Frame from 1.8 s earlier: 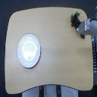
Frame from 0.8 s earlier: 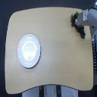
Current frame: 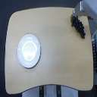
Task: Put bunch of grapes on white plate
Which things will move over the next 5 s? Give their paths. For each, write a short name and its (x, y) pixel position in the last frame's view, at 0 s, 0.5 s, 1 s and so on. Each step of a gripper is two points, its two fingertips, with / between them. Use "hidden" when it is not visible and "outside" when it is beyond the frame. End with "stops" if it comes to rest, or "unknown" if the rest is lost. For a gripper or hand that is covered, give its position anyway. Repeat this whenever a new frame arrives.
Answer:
bunch of dark grapes: (78, 25) (78, 25) (78, 25) (78, 25) (78, 25) (78, 25) (78, 25) (78, 25) (78, 24) (79, 24) (79, 22)
grey robot gripper: (76, 17)/(89, 18) (76, 17)/(89, 18) (76, 19)/(88, 20) (74, 21)/(86, 22) (73, 22)/(84, 23) (73, 22)/(83, 23) (74, 22)/(81, 23) (75, 21)/(79, 21) (76, 20)/(79, 20) (77, 18)/(80, 19) (78, 16)/(81, 17)

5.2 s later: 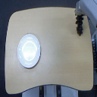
bunch of dark grapes: (80, 21) (77, 15) (73, 13) (63, 18) (47, 27) (38, 33) (32, 38) (27, 43) (27, 47) (27, 50) (28, 52)
grey robot gripper: (78, 15)/(81, 15) (76, 9)/(79, 9) (72, 6)/(75, 6) (61, 11)/(65, 11) (46, 20)/(49, 20) (36, 26)/(40, 27) (30, 32)/(34, 32) (26, 37)/(29, 37) (25, 41)/(29, 41) (25, 44)/(29, 44) (26, 46)/(29, 46)

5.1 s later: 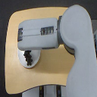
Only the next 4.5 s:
bunch of dark grapes: (28, 52) (28, 52) (30, 51) stops
grey robot gripper: (26, 46)/(29, 46) (25, 46)/(31, 46) (23, 46)/(33, 46) (21, 46)/(34, 46) (20, 41)/(33, 41) (19, 36)/(33, 36) (21, 28)/(36, 29) (32, 24)/(46, 25) (47, 22)/(61, 24) (62, 23)/(76, 24)

